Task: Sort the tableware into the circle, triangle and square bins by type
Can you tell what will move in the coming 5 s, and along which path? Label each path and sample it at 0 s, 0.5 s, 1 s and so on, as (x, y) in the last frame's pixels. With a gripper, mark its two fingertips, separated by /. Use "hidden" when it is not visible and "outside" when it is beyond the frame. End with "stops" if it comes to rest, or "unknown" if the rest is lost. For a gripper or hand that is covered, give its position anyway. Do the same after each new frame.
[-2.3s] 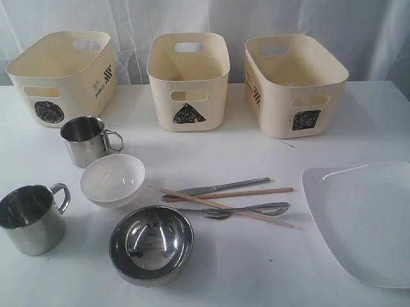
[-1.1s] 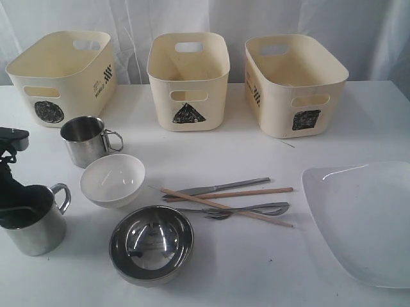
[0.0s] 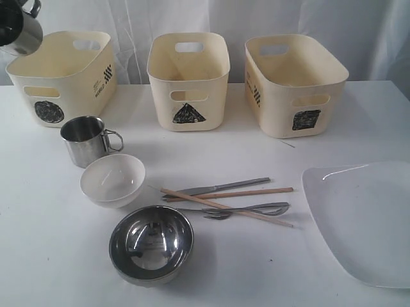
steel mug: (19, 27) (43, 53) (64, 74) (66, 72) (66, 72) (66, 72) hidden (66, 72) (66, 72) (70, 70) (70, 70)
steel mug: (88, 141) (88, 141) (88, 141) (88, 141) (88, 141) (85, 145) (55, 59) (41, 32) (54, 49) (53, 80) (51, 87)
white bowl: (113, 181) (113, 181) (113, 181) (113, 181) (113, 181) (113, 188) (112, 192) stops
robot's left gripper: outside (28, 48)/(42, 50) (19, 44)/(43, 45) (23, 103)/(50, 102) (40, 110)/(68, 107) (64, 139)/(74, 137) (31, 36)/(37, 36) (12, 12)/(18, 12) (35, 38)/(40, 38) (46, 52)/(67, 54) (51, 55)/(68, 56)

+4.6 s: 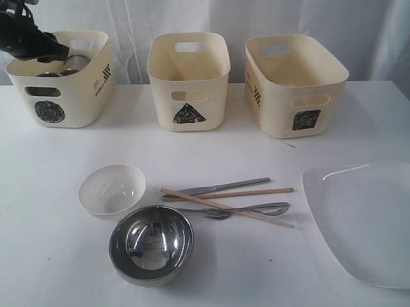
white bowl: (112, 192) (112, 192) (112, 192) (112, 192) (112, 192) (108, 176) (79, 90) (54, 52) (44, 74) stops
robot's left gripper: (49, 49)/(69, 51) (49, 64)/(66, 64) (60, 115)/(79, 111) (77, 150)/(105, 148) (83, 180)/(110, 177) (95, 189)/(99, 189) (52, 66)/(57, 66) (21, 24)/(25, 24) (43, 42)/(59, 42) (49, 118)/(66, 117) (76, 163)/(103, 161)

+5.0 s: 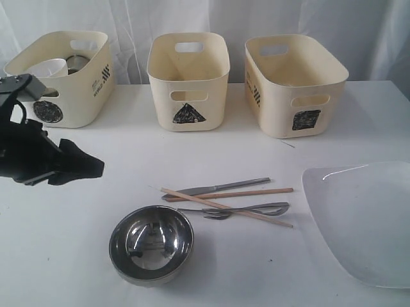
steel bowl: (151, 246) (151, 246) (151, 246) (151, 245) (151, 245) (133, 216) (66, 62) (37, 22) (37, 57) (38, 65) (38, 65)
robot's left gripper: (76, 163)/(103, 161) (99, 191)/(128, 191) (108, 212)/(135, 216) (106, 220)/(134, 224) (105, 227)/(133, 230) (130, 235)/(138, 237) (27, 6)/(38, 6) (22, 21)/(31, 21) (2, 34)/(22, 34) (17, 21)/(32, 20) outside

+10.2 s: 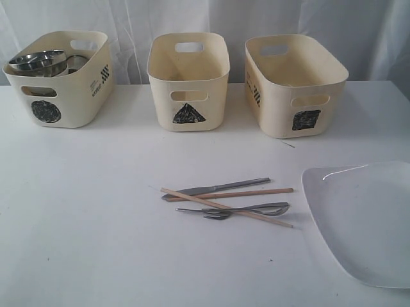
robot's right gripper: outside outside outside outside outside (341, 182)/(341, 182) (242, 187)/(254, 162) (243, 198)/(256, 174) (231, 229)/(243, 206) (234, 228)/(242, 204) (231, 220)/(238, 196)

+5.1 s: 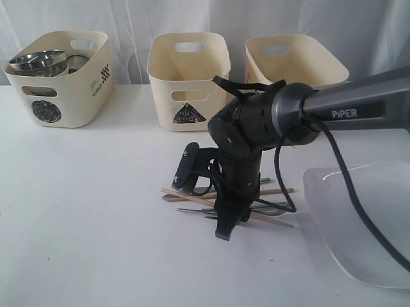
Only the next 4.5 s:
steel spoon: (238, 210) (237, 214) (216, 211) (183, 202) (201, 222) (214, 239) (211, 243) (208, 247) stops
steel fork: (244, 210) (243, 216) (232, 230) (214, 239) (216, 242) (217, 245) stops
wooden chopstick: (227, 208) (228, 211) (210, 209) (183, 202) (197, 220) (208, 235) (207, 237) stops
robot's right gripper: (231, 222)/(238, 198) (231, 227)/(235, 218) (216, 235)/(219, 231) (179, 212)/(183, 210) (197, 231)/(201, 228) (203, 249)/(217, 242) (207, 233)/(219, 226) (191, 242)/(203, 232) (182, 218)/(192, 209) (185, 215)/(196, 207)

